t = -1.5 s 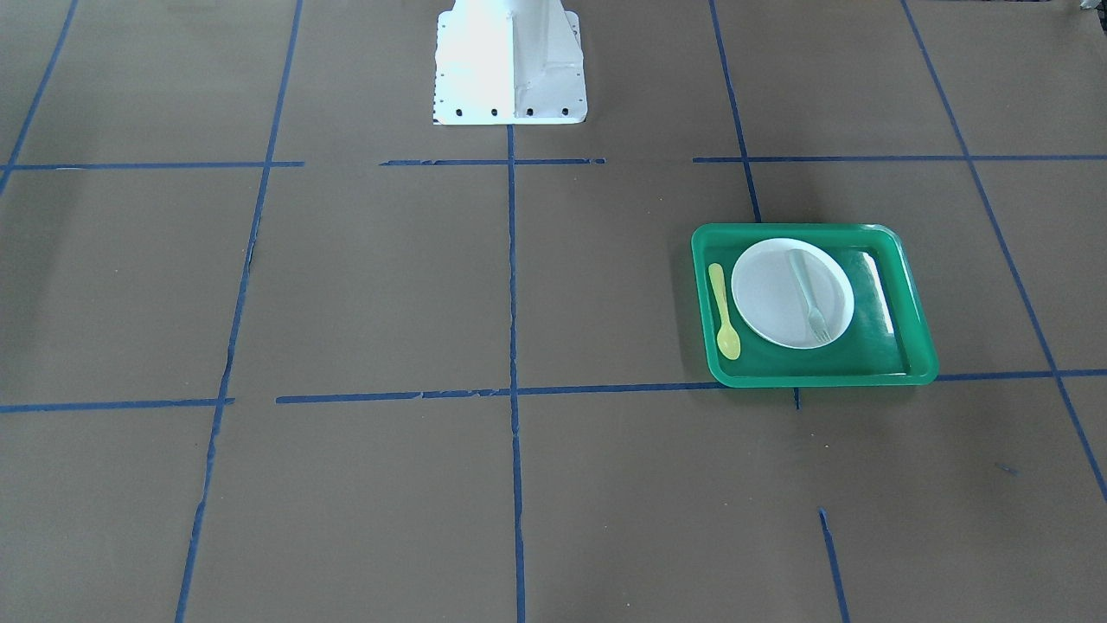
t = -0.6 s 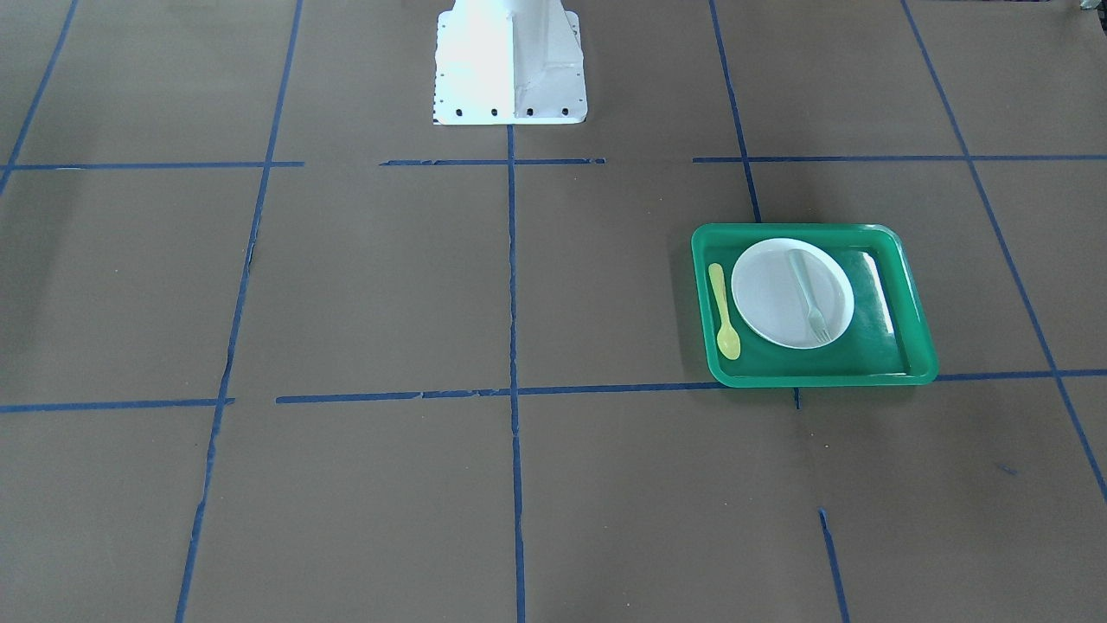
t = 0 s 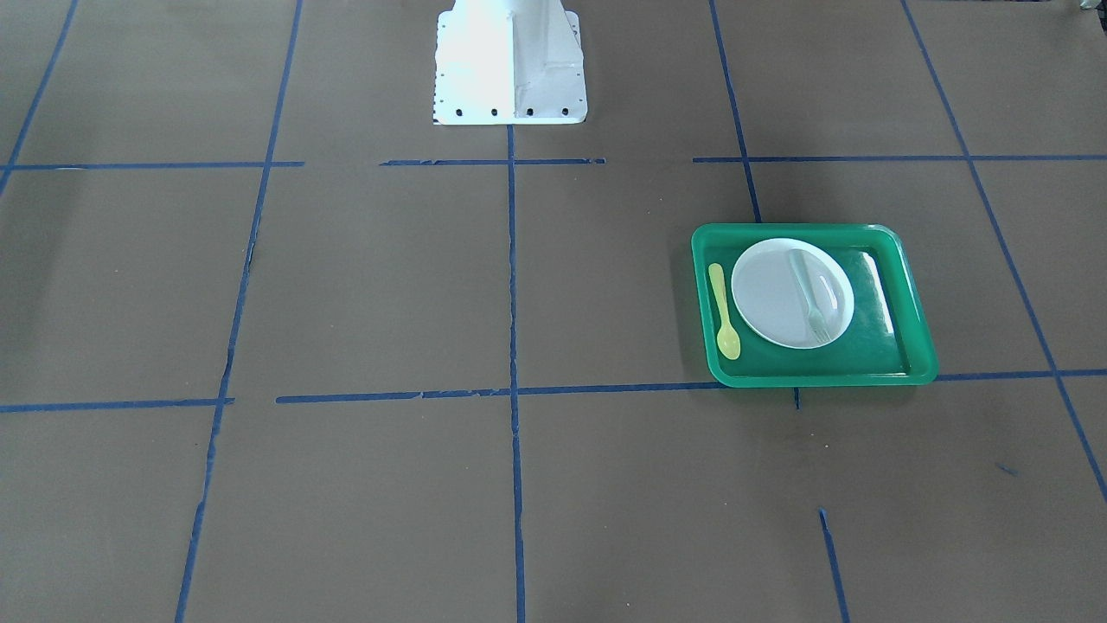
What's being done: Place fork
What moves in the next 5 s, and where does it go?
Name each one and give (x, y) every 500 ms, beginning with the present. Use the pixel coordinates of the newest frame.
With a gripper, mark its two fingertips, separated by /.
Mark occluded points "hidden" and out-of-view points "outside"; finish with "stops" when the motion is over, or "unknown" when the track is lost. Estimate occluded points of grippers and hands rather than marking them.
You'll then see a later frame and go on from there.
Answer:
pale green plastic fork: (809, 296) (809, 296) (809, 296) (809, 296) (809, 296) (809, 296) (809, 296) (830, 292) (854, 288) (872, 287) (880, 292)
robot's left gripper: outside (1094, 235)/(1026, 228) (934, 248)/(874, 248) (862, 282)/(805, 286) (846, 287)/(797, 291) (830, 295)/(789, 296) (820, 296)/(795, 297) (810, 295)/(801, 295) (829, 283)/(820, 283) (877, 279)/(867, 280) (881, 288)/(872, 289)

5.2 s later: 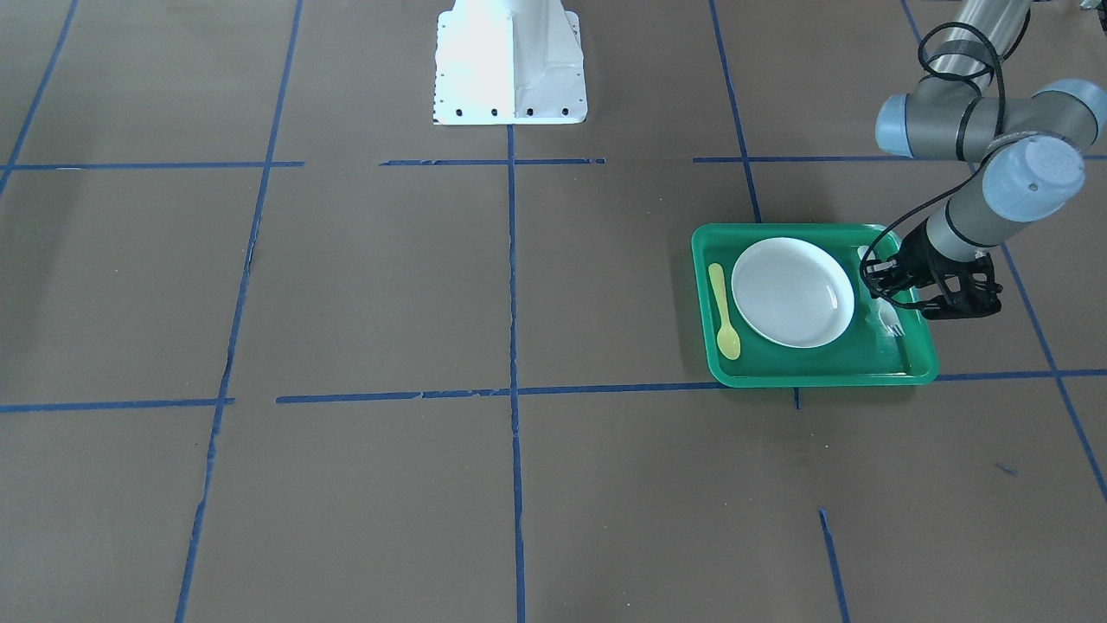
robot's left gripper: (880, 292)/(871, 293) (876, 301)/(868, 301) (879, 302)/(868, 302) (899, 302)/(863, 303) (995, 295)/(944, 296) outside outside outside outside outside outside

